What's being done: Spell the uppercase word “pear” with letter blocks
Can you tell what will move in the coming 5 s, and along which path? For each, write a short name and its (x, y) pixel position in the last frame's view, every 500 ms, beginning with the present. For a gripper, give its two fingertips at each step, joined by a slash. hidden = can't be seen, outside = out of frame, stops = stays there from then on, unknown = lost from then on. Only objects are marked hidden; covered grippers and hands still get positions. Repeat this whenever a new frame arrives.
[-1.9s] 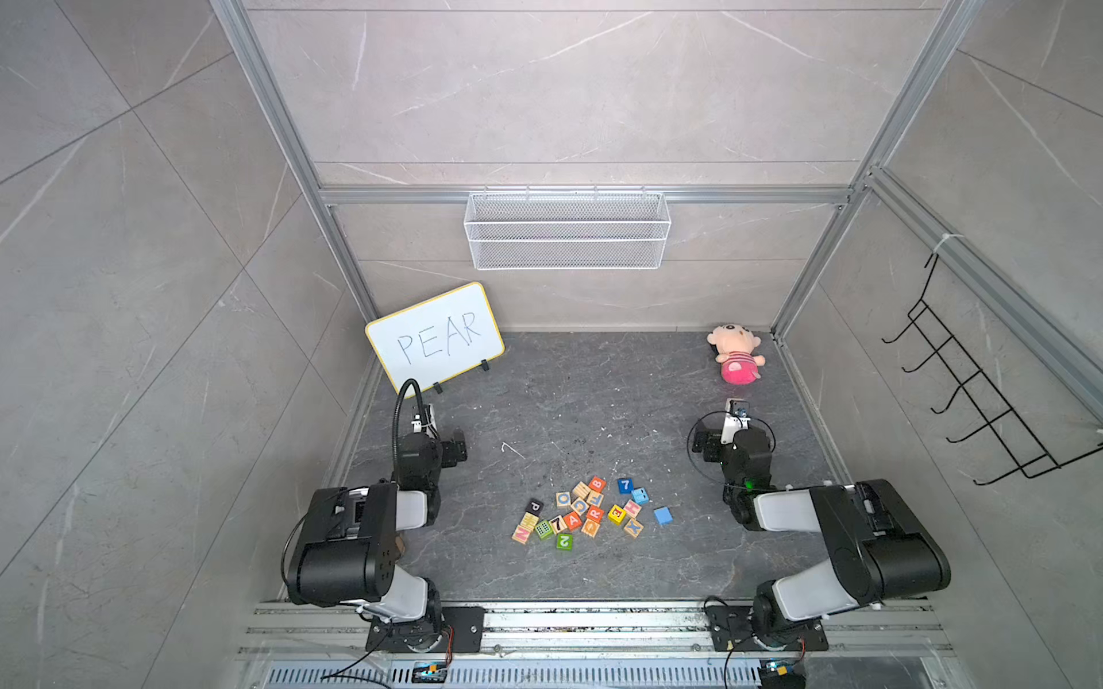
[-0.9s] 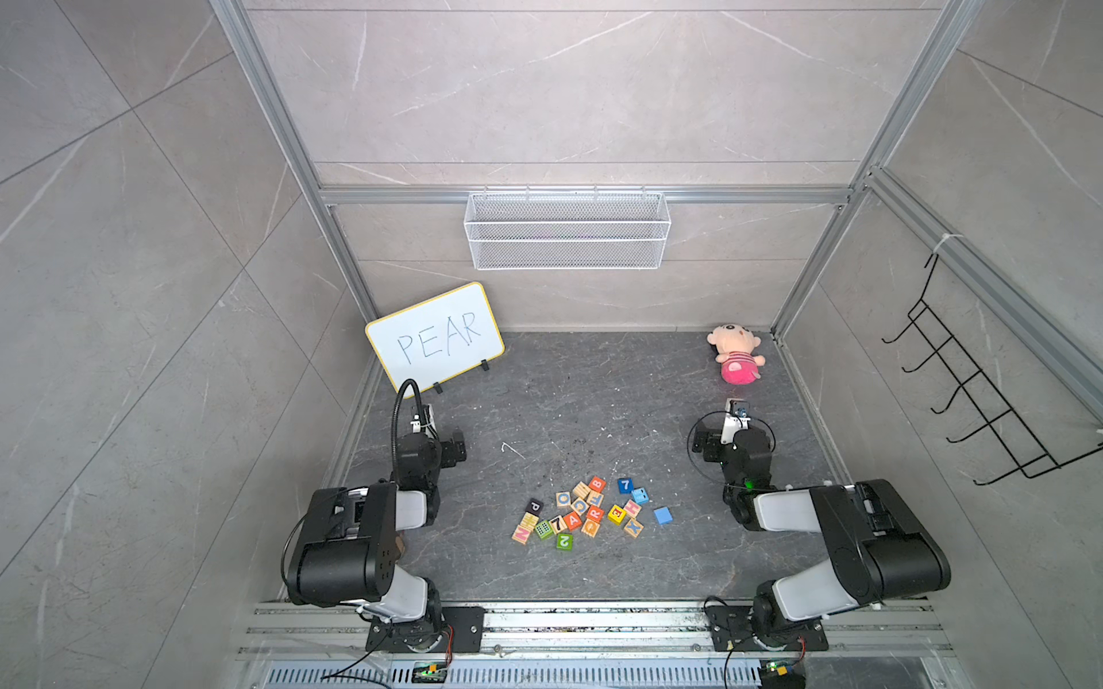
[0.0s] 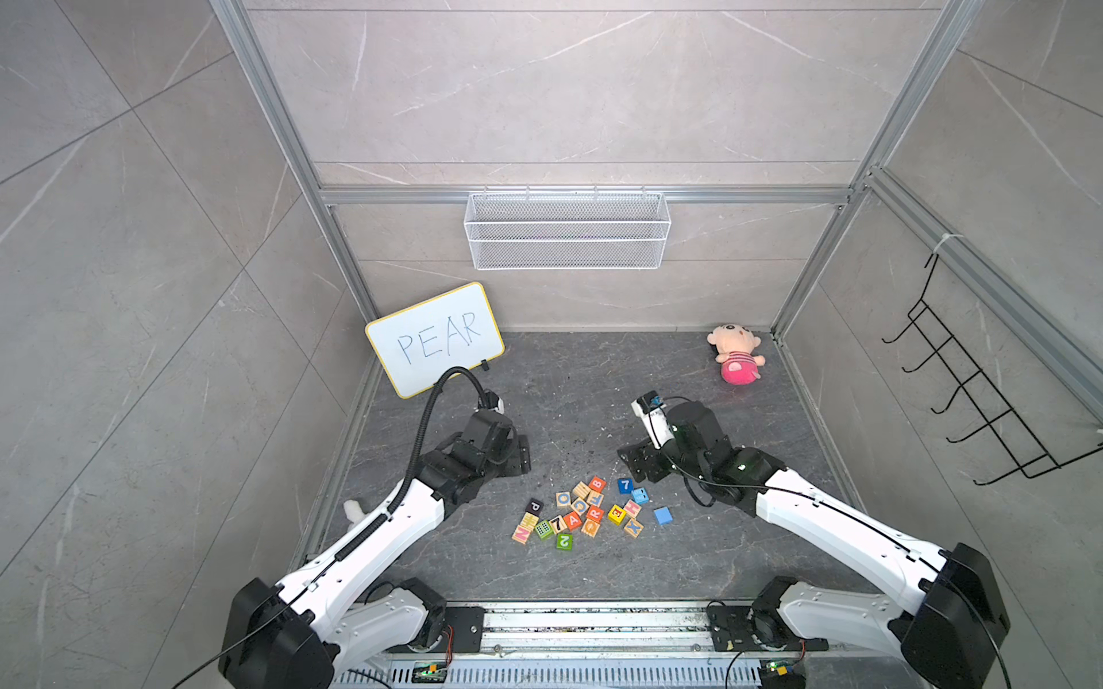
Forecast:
robot's left gripper: (493, 450)/(528, 447) (522, 496)/(552, 500) (525, 505)/(554, 510) (522, 507)/(547, 513) (524, 509)/(543, 514) (526, 508)/(541, 512) (526, 506)/(539, 509) (540, 461)/(554, 464) (572, 415)/(585, 417) (552, 426)/(565, 426) (549, 428)/(570, 429)
robot's right gripper: (619, 453)/(650, 435) (601, 493)/(625, 467) (583, 511)/(606, 476) (578, 520)/(601, 483) (575, 516)/(599, 479) (578, 506)/(605, 469) (582, 498)/(611, 462) (590, 479)/(624, 447) (620, 455)/(665, 435) stops

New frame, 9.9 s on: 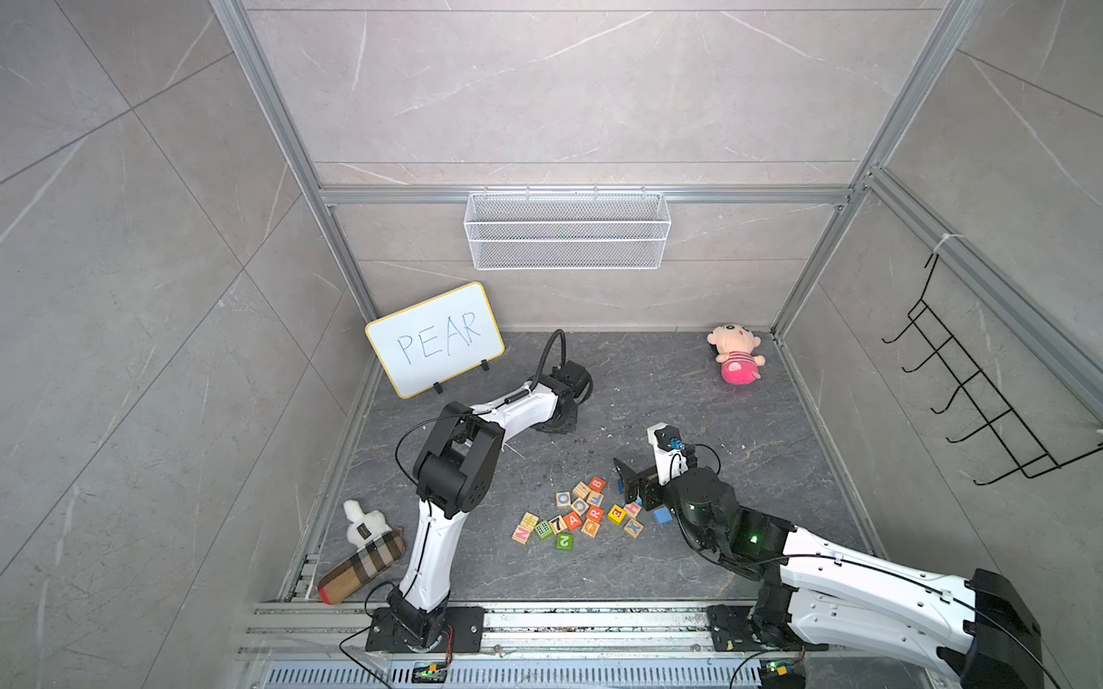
robot's left gripper: (546, 424)/(558, 425) (547, 424)/(558, 426) (545, 426)/(559, 427) (542, 425)/(561, 427) (543, 391)/(566, 393) (535, 414)/(565, 424) (567, 450)/(597, 474) (587, 479)/(611, 505) (608, 499)/(627, 517) stops
robot's right gripper: (615, 460)/(658, 441) (615, 460)/(658, 441) (615, 460)/(658, 441) (615, 460)/(658, 441) (618, 449)/(662, 437) (618, 425)/(655, 422) (621, 456)/(654, 450) (639, 466)/(671, 460) (645, 494)/(680, 479) (649, 514)/(680, 496) (653, 524)/(682, 500)

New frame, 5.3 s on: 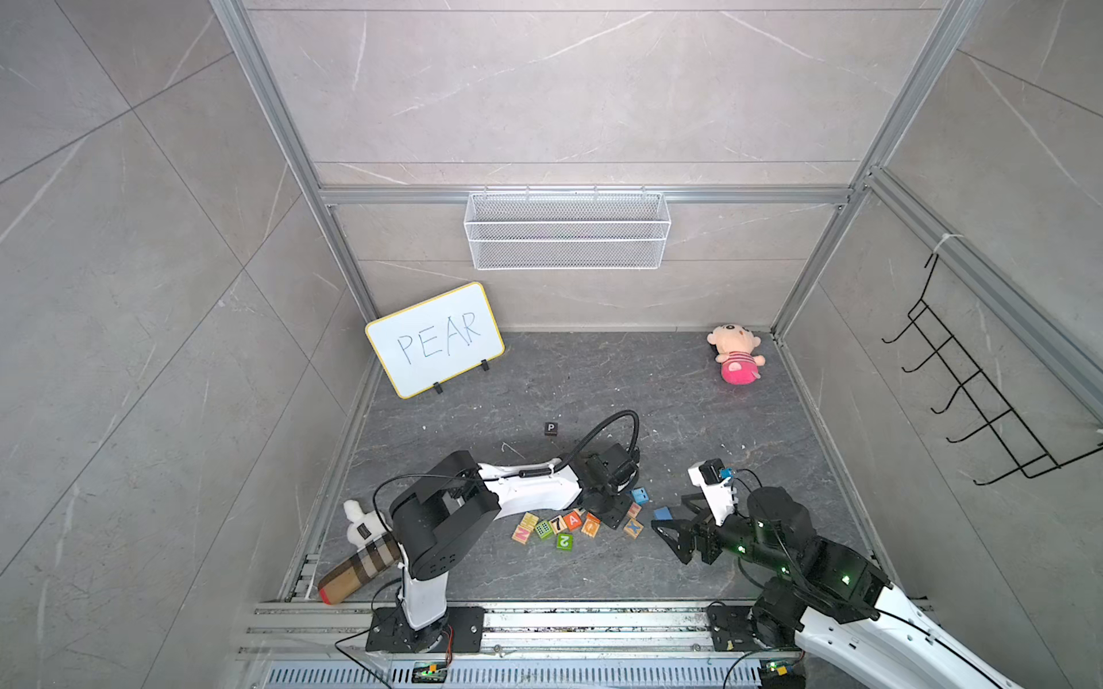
robot's left gripper: (605, 503)/(624, 516) (606, 506)/(624, 518) (609, 509)/(623, 519) (612, 509)/(624, 517) (619, 478)/(631, 486) (589, 419)/(601, 423) (579, 418)/(591, 421) (578, 430)/(589, 432) (577, 424)/(589, 426) (572, 424)/(589, 426) (570, 401)/(593, 410)
robot's right gripper: (652, 524)/(680, 500) (651, 525)/(680, 501) (651, 526)/(679, 501) (654, 524)/(683, 499) (659, 518)/(690, 495) (629, 467)/(671, 458) (615, 455)/(656, 449) (610, 449)/(649, 446) stops

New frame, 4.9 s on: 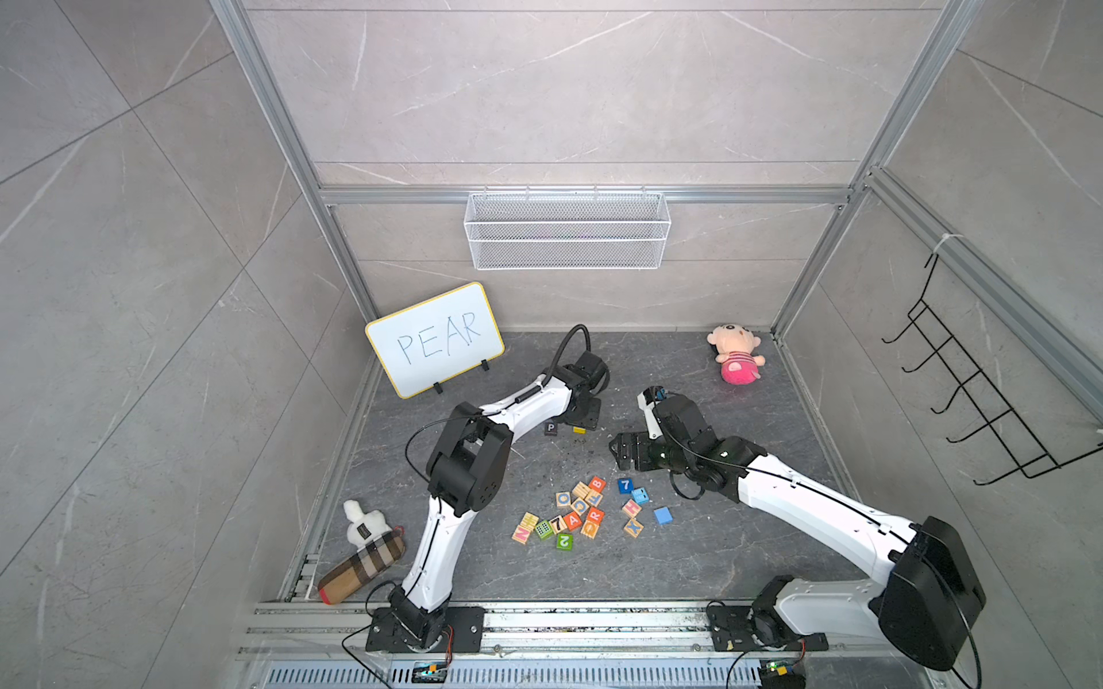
robot's left gripper: (569, 416)/(591, 421) (565, 404)/(587, 431) (575, 410)/(586, 440) (578, 416)/(584, 443) (581, 421)/(585, 438) (582, 424)/(585, 435) (581, 422)/(586, 432) (589, 417)/(599, 424) (574, 414)/(585, 417) (568, 424)/(580, 426) (570, 429)/(581, 431)

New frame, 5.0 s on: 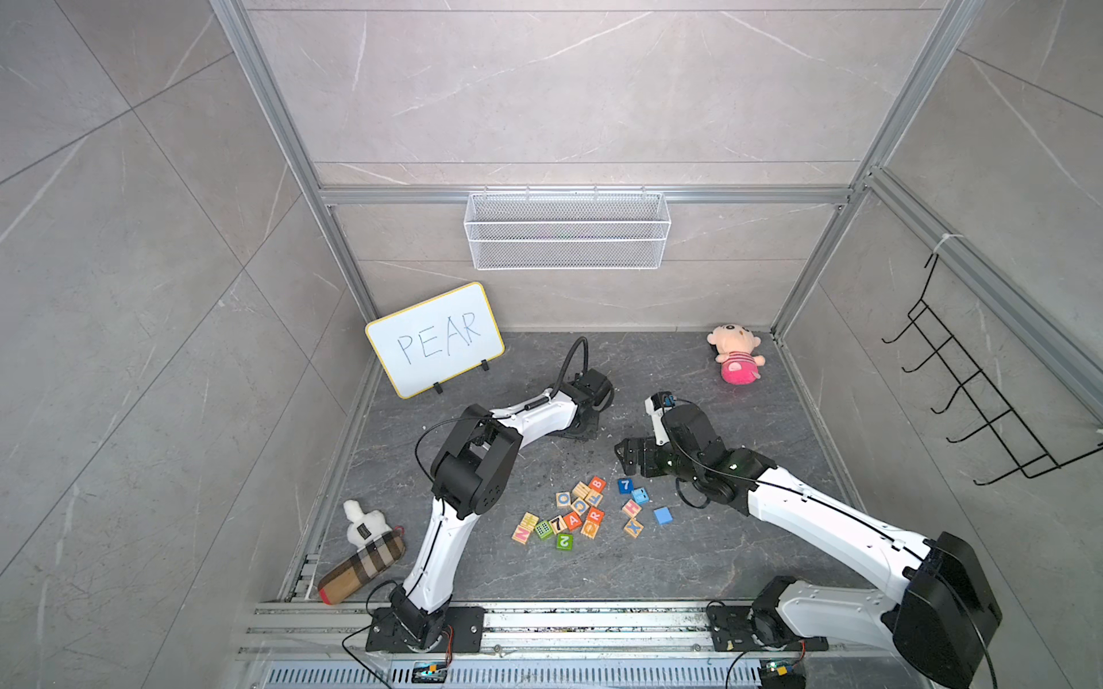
robot's left gripper: (570, 429)/(581, 431) (570, 429)/(582, 430) (569, 431)/(581, 432) (567, 433)/(582, 434) (567, 424)/(587, 425) (564, 398)/(588, 401) (547, 428)/(579, 442) (513, 499)/(552, 502) (528, 538)/(571, 552) (525, 532)/(567, 545) (525, 528)/(567, 542)
robot's right gripper: (616, 449)/(655, 445) (615, 449)/(655, 444) (615, 449)/(655, 445) (615, 448)/(654, 444) (615, 447)/(654, 443) (614, 448)/(650, 444) (596, 467)/(624, 455) (574, 520)/(592, 509) (563, 531)/(580, 522) stops

